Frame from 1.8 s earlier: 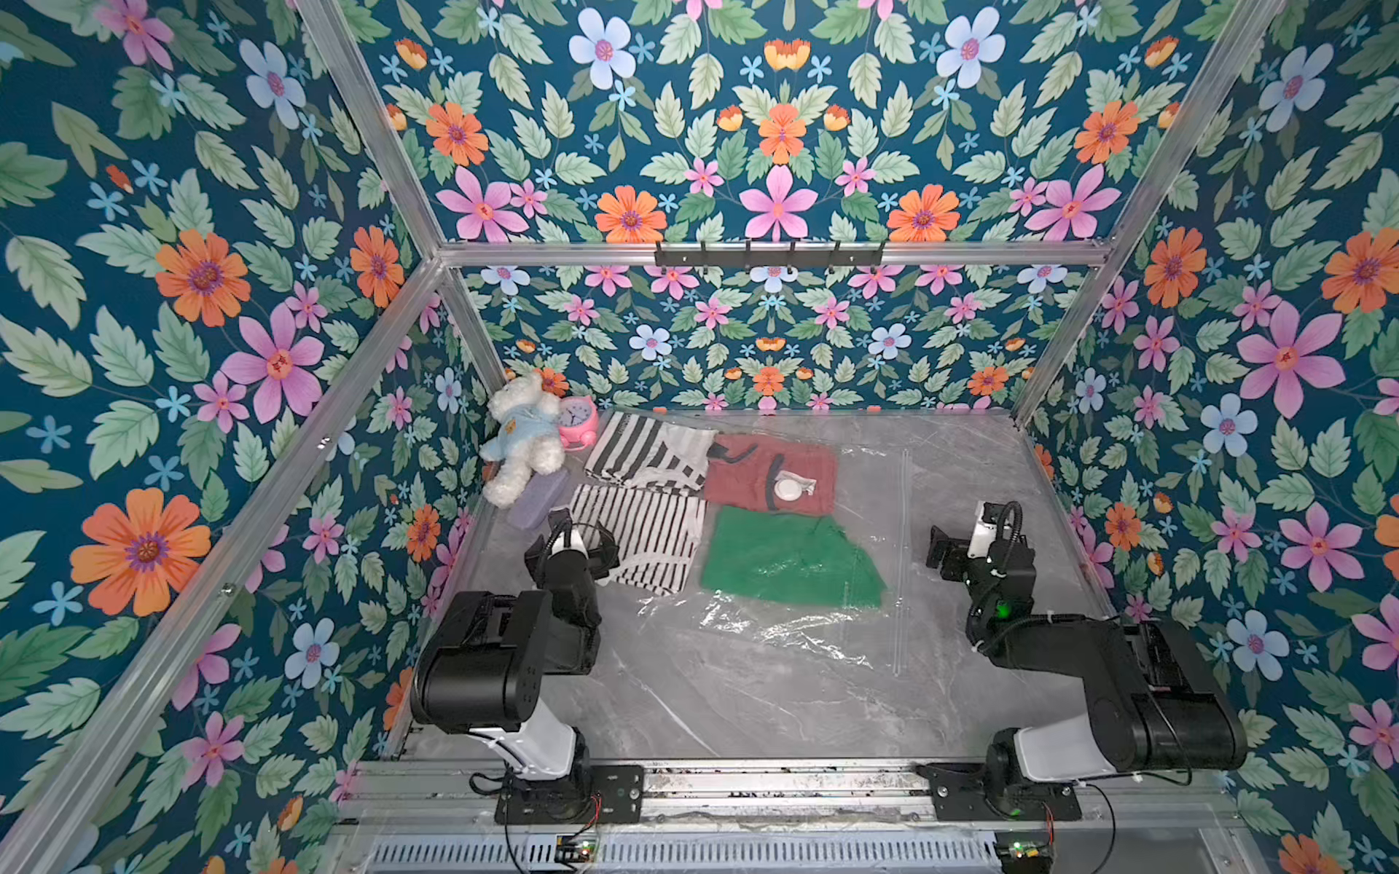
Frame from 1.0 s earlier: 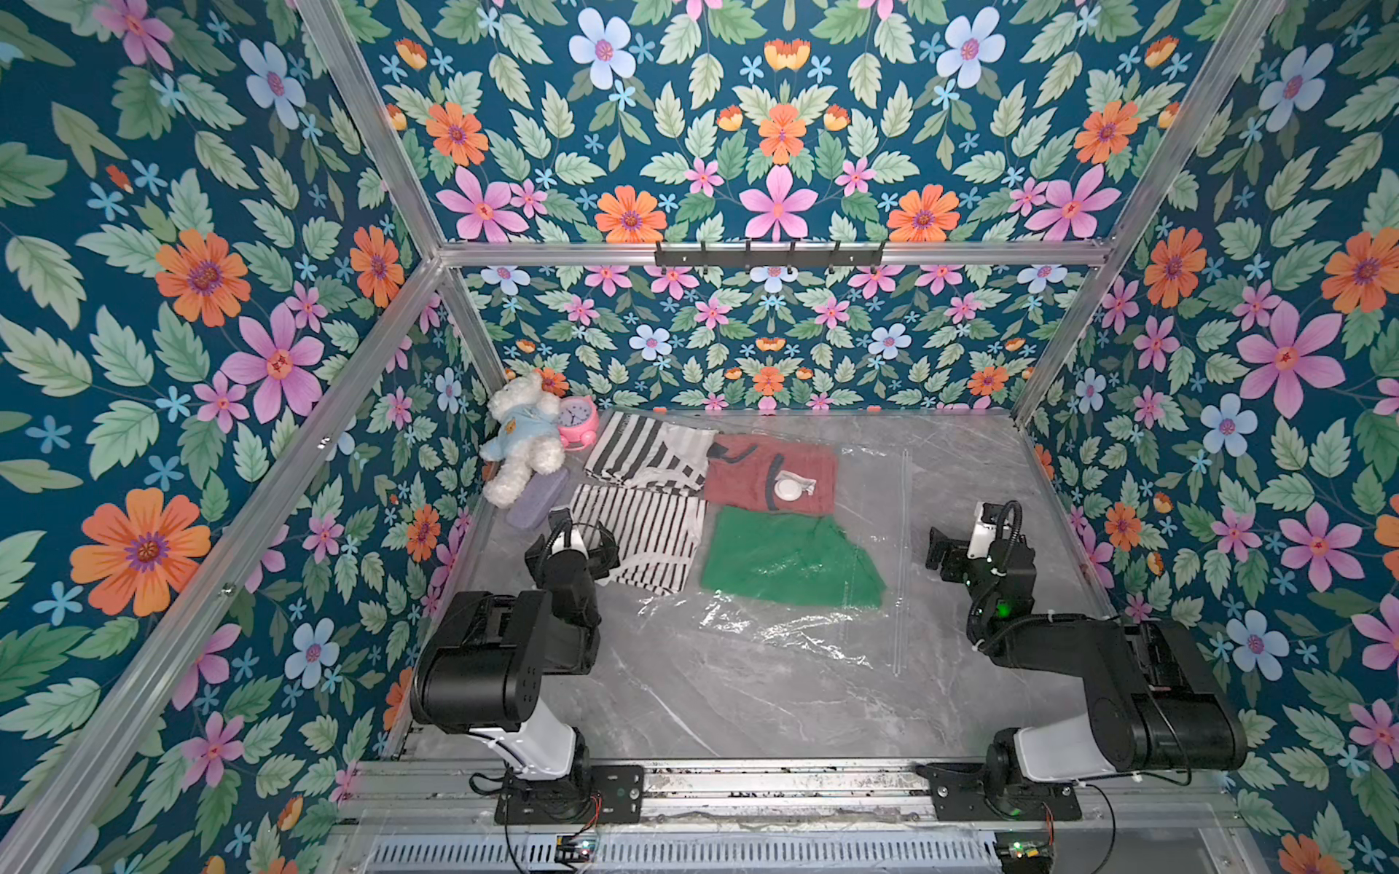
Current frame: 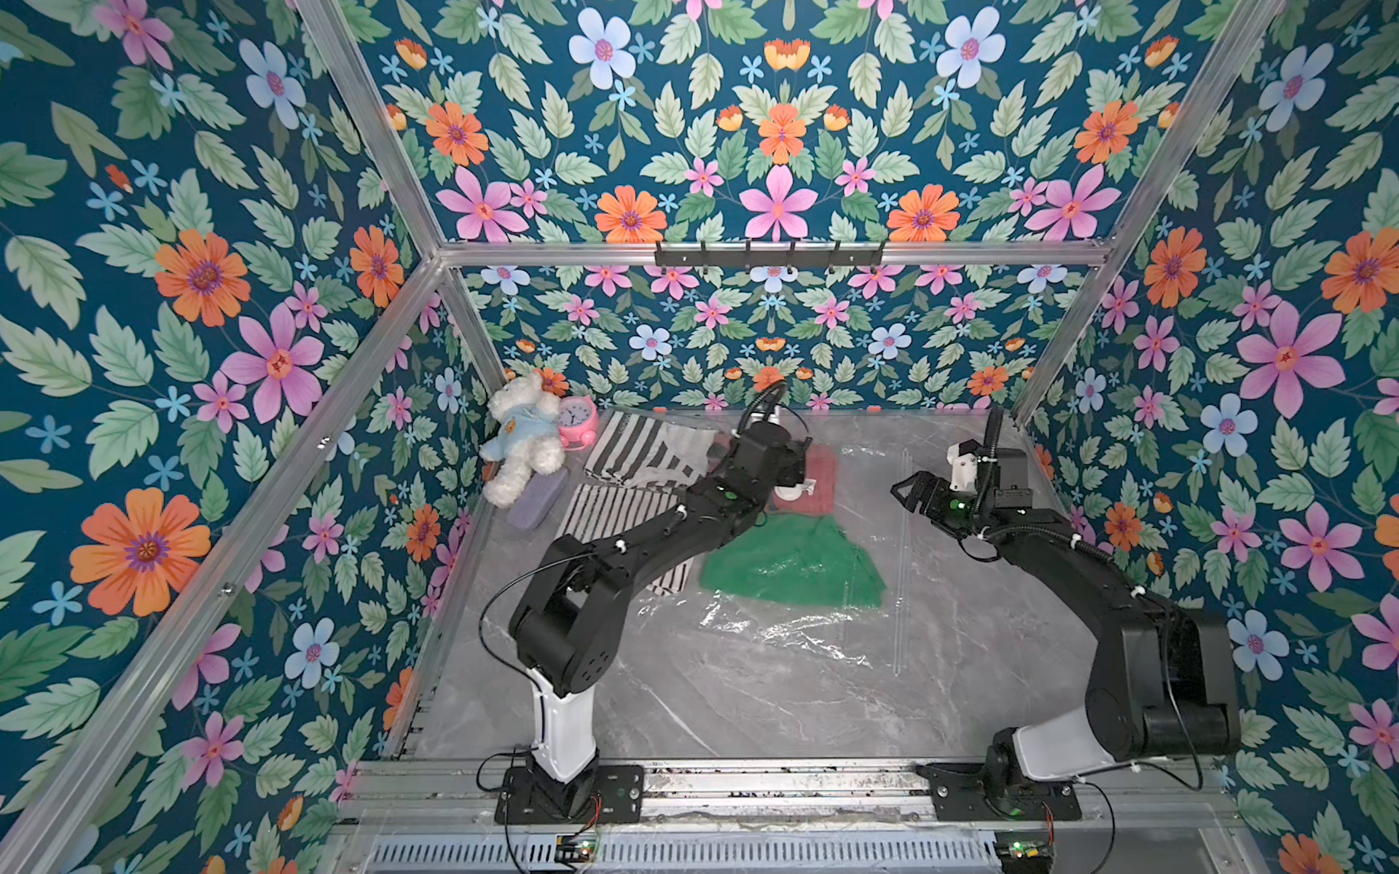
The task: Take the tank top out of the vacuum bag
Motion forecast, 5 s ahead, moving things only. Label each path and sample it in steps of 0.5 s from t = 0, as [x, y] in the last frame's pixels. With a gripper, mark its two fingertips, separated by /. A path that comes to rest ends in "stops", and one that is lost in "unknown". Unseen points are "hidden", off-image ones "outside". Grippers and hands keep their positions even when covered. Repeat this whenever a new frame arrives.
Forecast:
robot's left gripper: [761, 443]/[802, 446] [805, 476]/[843, 483] [820, 482]/[857, 492] [832, 487]/[870, 499] [828, 493]/[865, 506] [845, 500]/[884, 517] [871, 519]/[912, 544] [868, 523]/[901, 543] [876, 524]/[877, 525] stops
robot's right gripper: [896, 491]/[926, 510] [892, 524]/[911, 544] [894, 530]/[903, 540] [898, 520]/[916, 541] [896, 537]/[900, 541] [898, 528]/[899, 528] [898, 526]/[899, 526] [903, 516]/[904, 516] [905, 511]/[910, 520] [896, 533]/[907, 552] [872, 555]/[892, 575]

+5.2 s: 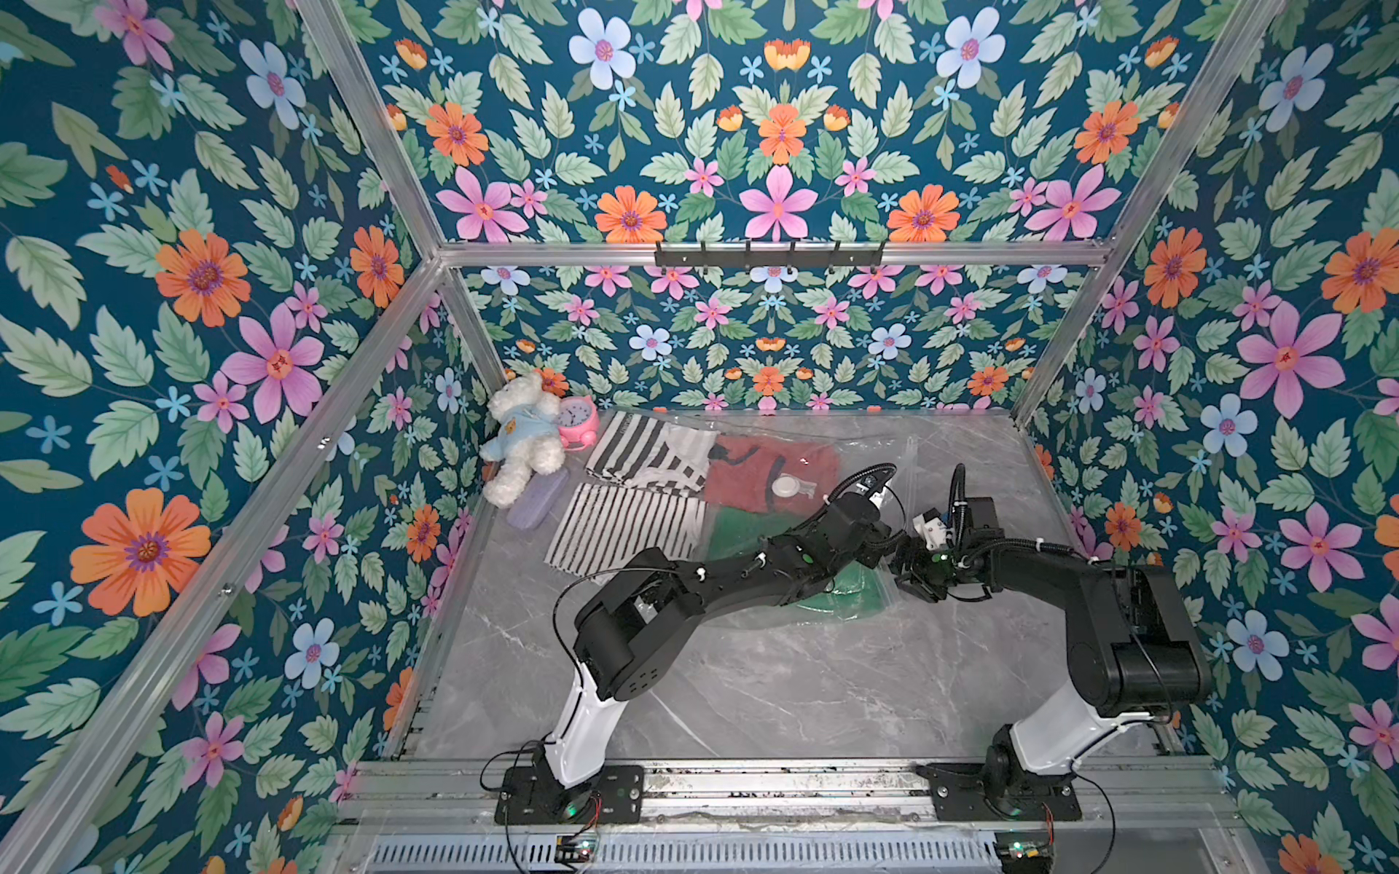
green tank top: [789, 562] [789, 562] [789, 562] [789, 562] [789, 562] [800, 560] [821, 561] [866, 557] [913, 550] [951, 544] [975, 542]
robot's right gripper: [870, 563]/[891, 582] [854, 562]/[873, 578] [858, 577]/[866, 583] [857, 574]/[870, 584] [847, 577]/[853, 582] [859, 561]/[861, 562] [884, 567]/[885, 568] [924, 551]/[926, 553] [978, 535]/[981, 537] [1025, 526]/[1027, 528] [1042, 514]/[1046, 516]

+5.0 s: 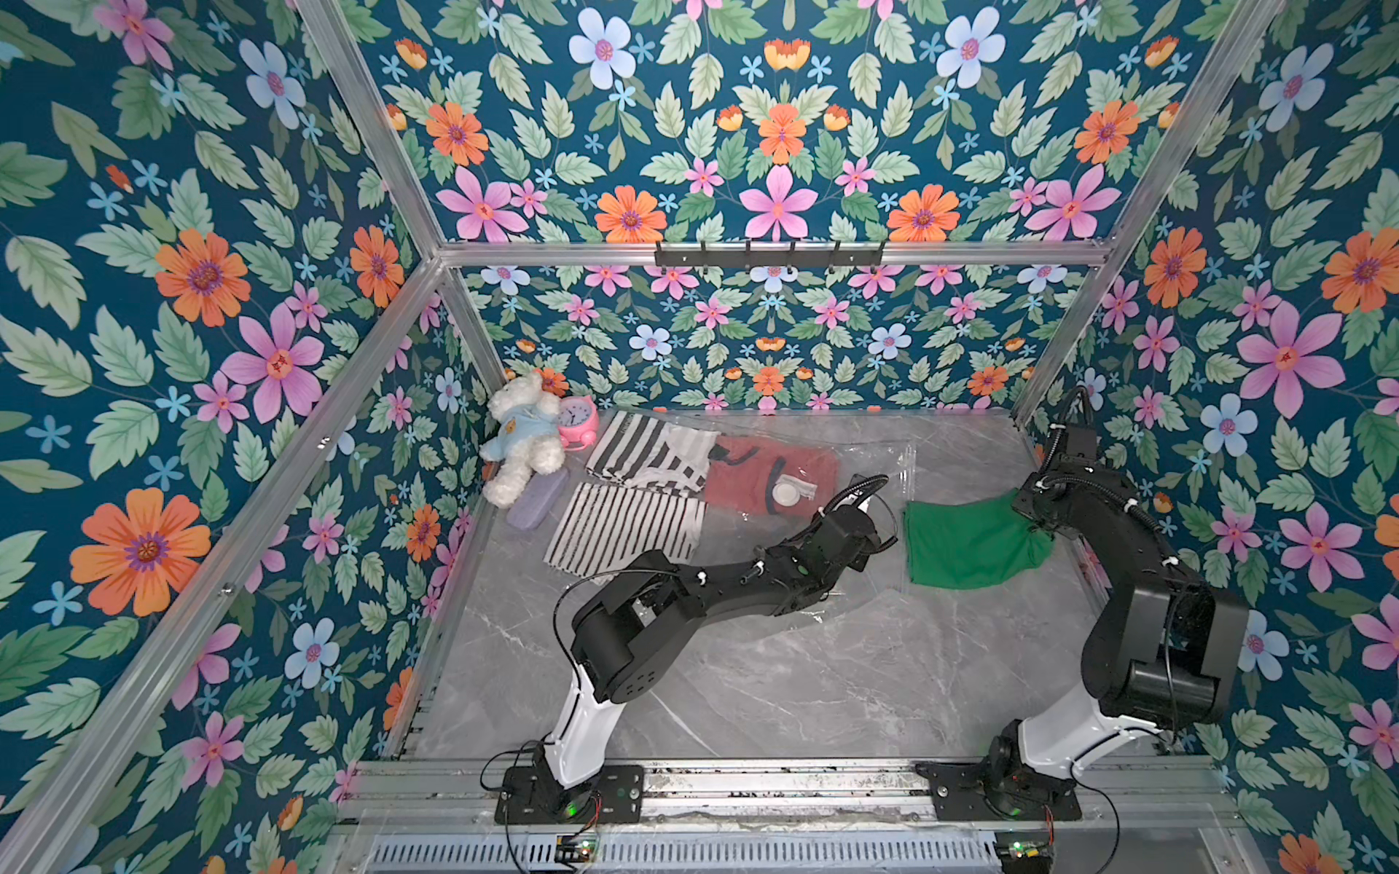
green tank top: [975, 542] [992, 546] [992, 546] [992, 546] [992, 546] [992, 546] [991, 548] [990, 548] [980, 521] [979, 508] [979, 507]
robot's left gripper: [854, 518]/[855, 519] [855, 513]/[856, 513] [850, 510]/[851, 511] [824, 491]/[825, 491] [800, 482]/[801, 482] [786, 478]/[786, 478] [778, 471]/[779, 471] [773, 464]/[774, 464] [792, 481]/[793, 481] [804, 491]/[805, 491] [809, 492]/[810, 493]
robot's right gripper: [1042, 514]/[1045, 516] [987, 506]/[1014, 526] [964, 532]/[987, 553] [962, 539]/[981, 561] [964, 538]/[982, 560] [967, 536]/[985, 558] [966, 536]/[983, 559] [966, 535]/[982, 558] [950, 511]/[964, 531] [958, 475]/[974, 495] [960, 496]/[989, 511]

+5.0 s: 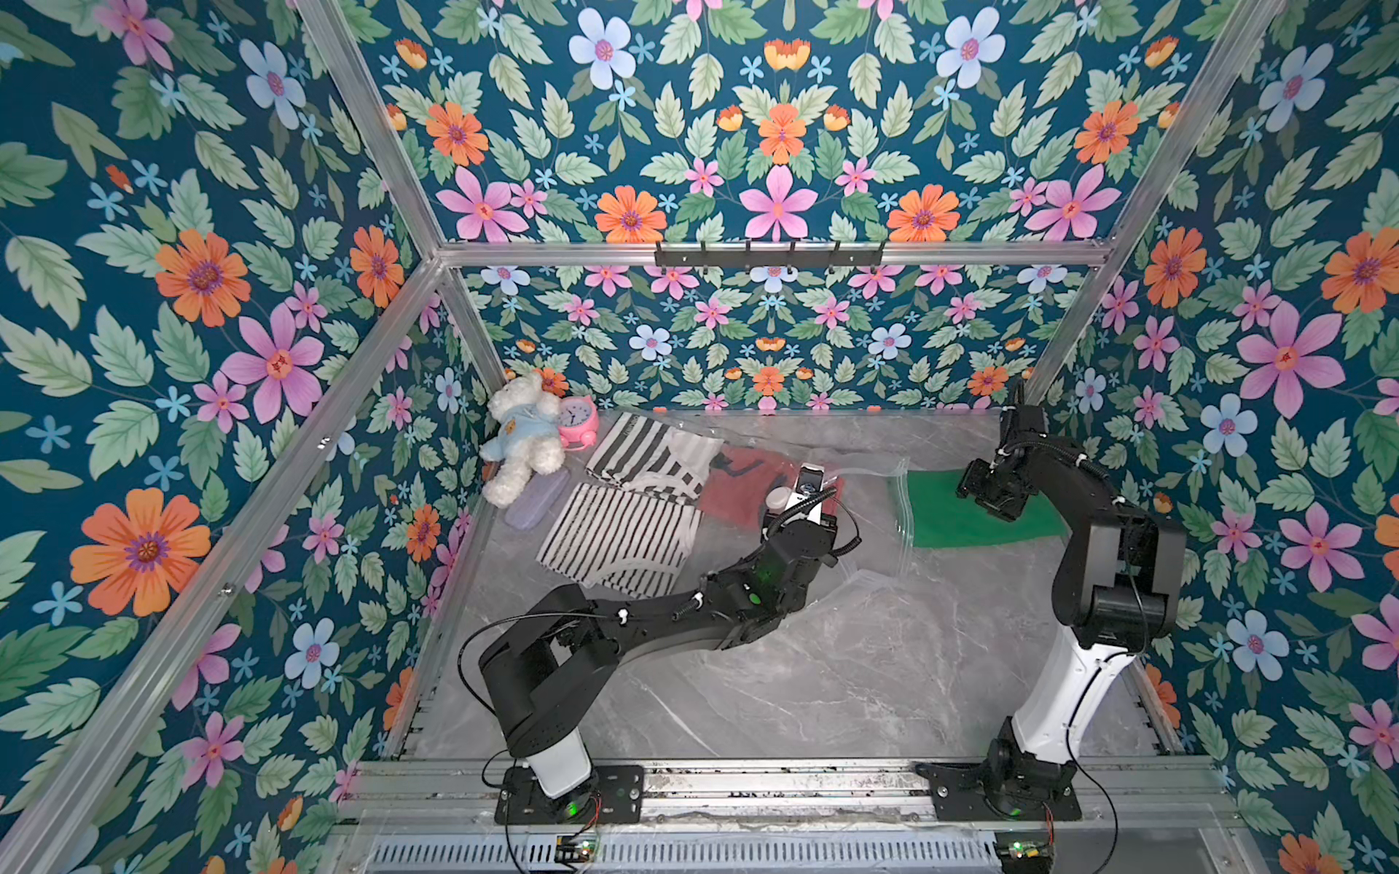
green tank top: [979, 507] [976, 507] [967, 492] [955, 471] [947, 450] stops
robot's left gripper: [809, 492]/[810, 493] [815, 490]/[816, 491] [808, 494]/[809, 494] [804, 495]/[804, 496] [810, 493]/[811, 493] [811, 493]/[812, 494] [824, 494]/[825, 494] [833, 499]/[834, 499] [841, 507]/[842, 507] stops
robot's right gripper: [960, 495]/[989, 511] [946, 509]/[975, 519] [945, 502]/[973, 510] [942, 476]/[968, 484] [930, 454]/[953, 465] [931, 440]/[955, 452] [943, 430]/[970, 442] [924, 494]/[942, 512] [870, 510]/[883, 525] [841, 510]/[854, 525] [825, 502]/[836, 515]

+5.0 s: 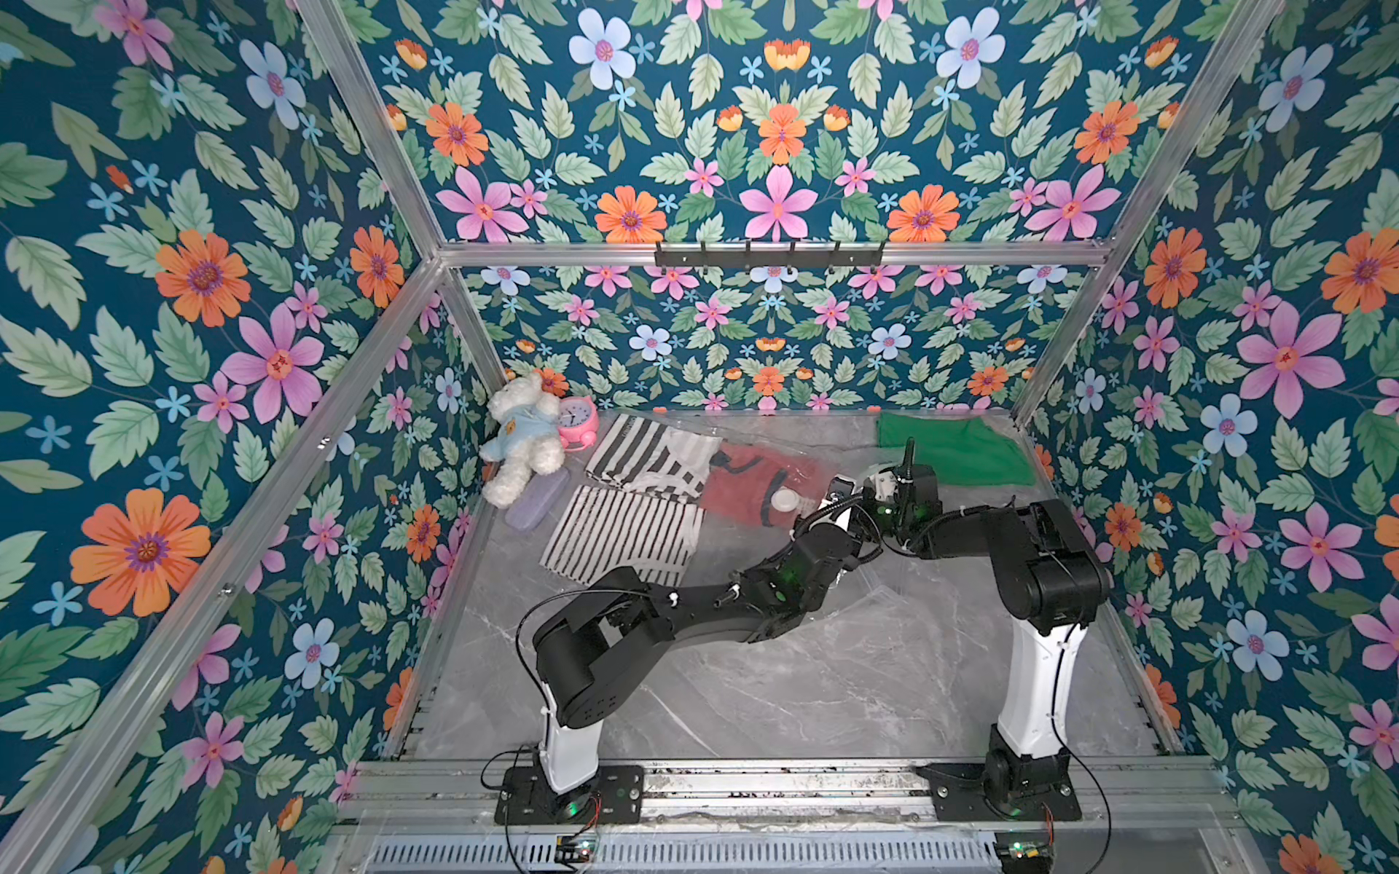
red tank top: [767, 485] [767, 485] [767, 485] [775, 488] [784, 492] [798, 497] [814, 502] [833, 508] [861, 518] [909, 532] [937, 542]
robot's right gripper: [826, 502]/[837, 516] [817, 498]/[827, 511] [818, 505]/[821, 509] [823, 503]/[824, 505] [834, 508]/[835, 510] [846, 508]/[848, 510] [858, 516]/[860, 518] [877, 520]/[879, 522] [893, 528]/[896, 531] [950, 544]/[952, 547] [989, 557]/[991, 559]

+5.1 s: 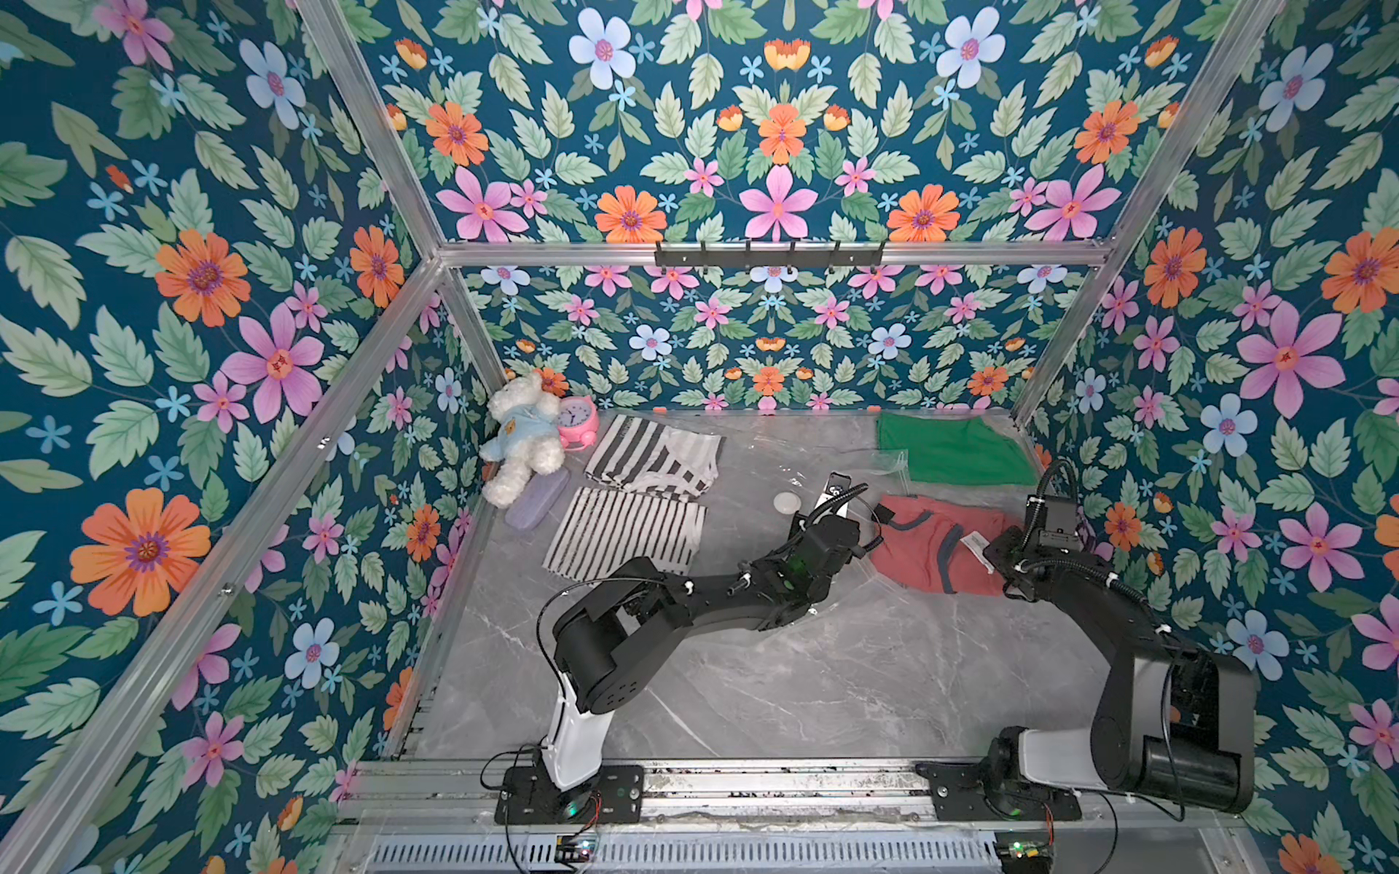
red tank top: [944, 544] [960, 542] [964, 544] [964, 544] [973, 546] [975, 547] [978, 548] [982, 545] [985, 538] [979, 528] [977, 527]
robot's left gripper: [832, 503]/[832, 503] [833, 500]/[834, 500] [831, 502]/[832, 502] [831, 501]/[832, 501] [827, 499]/[828, 499] [823, 495]/[823, 495] [821, 491]/[822, 491] [808, 476]/[809, 476] [805, 470]/[806, 470] [803, 484]/[804, 484] [807, 495]/[808, 496]
robot's right gripper: [1002, 558]/[1005, 561] [1018, 544]/[1022, 547] [985, 522]/[1008, 543] [949, 540]/[968, 561] [964, 545]/[981, 567] [974, 538]/[992, 560] [957, 542]/[972, 564] [971, 541]/[983, 564] [973, 535]/[984, 557] [956, 524]/[968, 544] [956, 523]/[969, 543]

